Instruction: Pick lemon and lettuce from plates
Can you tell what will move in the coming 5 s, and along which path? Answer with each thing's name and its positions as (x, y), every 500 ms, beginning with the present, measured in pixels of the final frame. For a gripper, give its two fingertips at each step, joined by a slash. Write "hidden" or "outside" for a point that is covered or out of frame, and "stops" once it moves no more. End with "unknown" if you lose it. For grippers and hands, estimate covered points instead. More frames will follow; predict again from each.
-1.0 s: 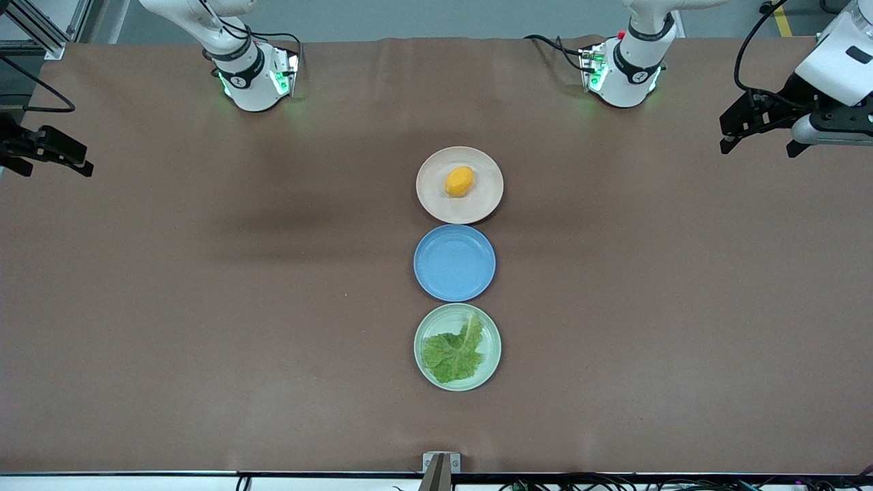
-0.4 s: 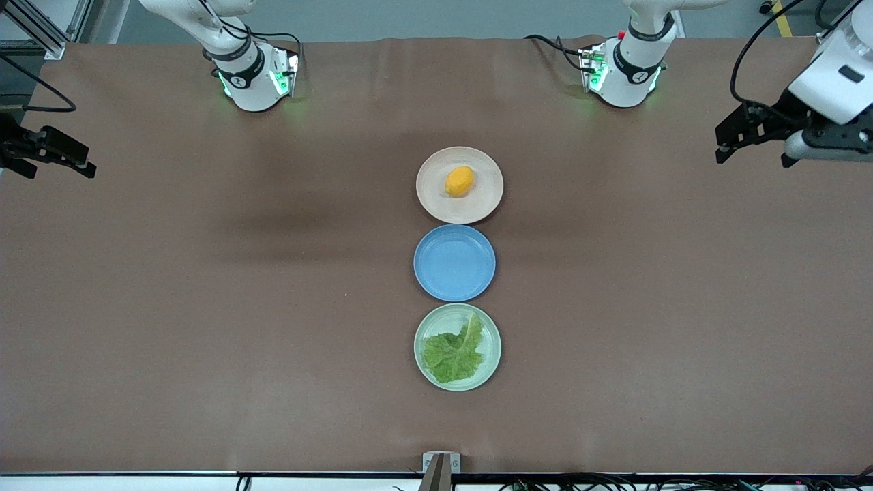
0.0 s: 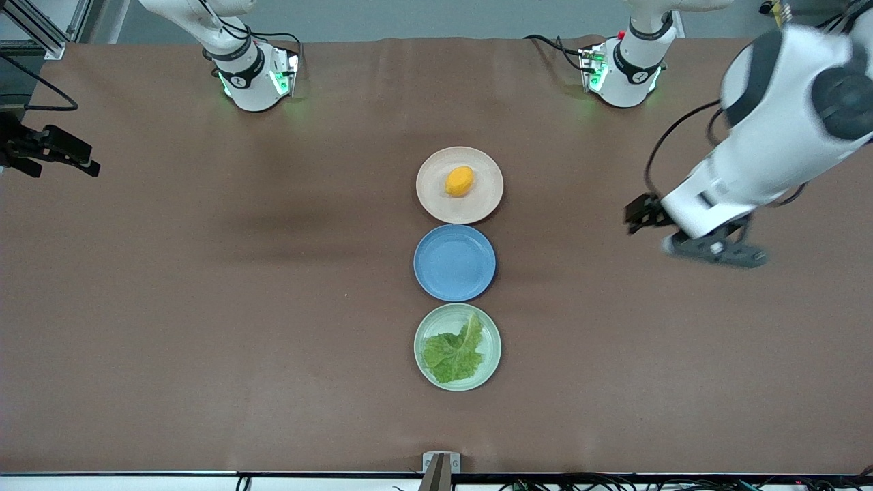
yellow lemon: (460, 181) (460, 181) (460, 181) (460, 181) (460, 181) (460, 181) (460, 181) (395, 215) (314, 257) (238, 297) (241, 298)
green lettuce leaf: (454, 352) (454, 352) (454, 352) (454, 352) (454, 352) (454, 355) (454, 359) (503, 351) (566, 340) (625, 330) (636, 324)
robot's left gripper: (635, 227)/(687, 237) (531, 287)/(575, 298) (466, 308)/(506, 320) (455, 318)/(485, 331) (460, 326)/(479, 335) (464, 330)/(478, 336) (470, 339)/(471, 340) (506, 348)/(508, 348) (609, 319)/(611, 320) (638, 302)/(640, 303) (650, 301)/(666, 303)
robot's right gripper: (42, 172)/(96, 171) (58, 187)/(111, 185) (174, 181)/(218, 195) (337, 164)/(369, 186) (418, 170)/(444, 190) (443, 179)/(467, 200) (453, 175)/(470, 190) (423, 203)/(441, 216) (303, 270)/(325, 279) (228, 297)/(251, 300) (233, 297)/(254, 300)

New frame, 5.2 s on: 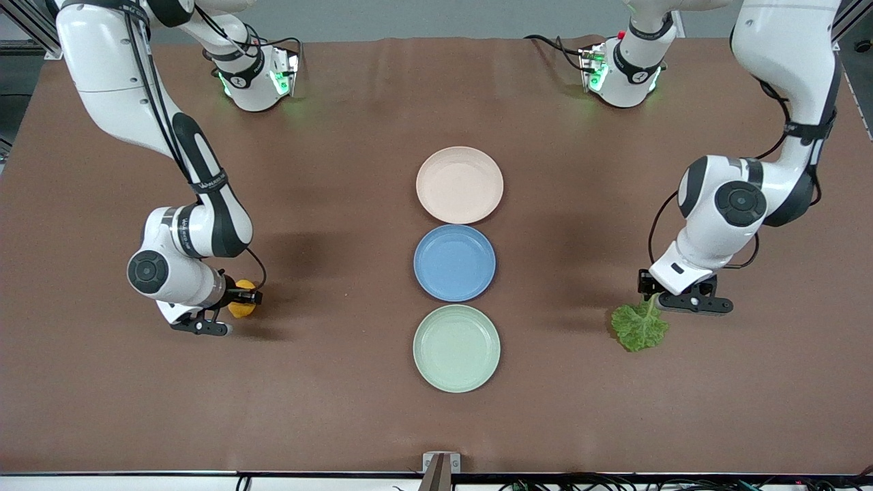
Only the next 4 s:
robot's left gripper: (648, 299)/(674, 301) (701, 275)/(757, 275) (725, 247)/(787, 246) (742, 186)/(808, 184) (744, 161)/(805, 161) stops
robot's right gripper: (234, 297)/(256, 300) (224, 301)/(258, 306) (183, 300)/(222, 303) (120, 270)/(164, 273) (82, 261)/(130, 265) (71, 242)/(120, 245) (66, 222)/(116, 222) (57, 194)/(108, 194) (49, 178)/(100, 178)

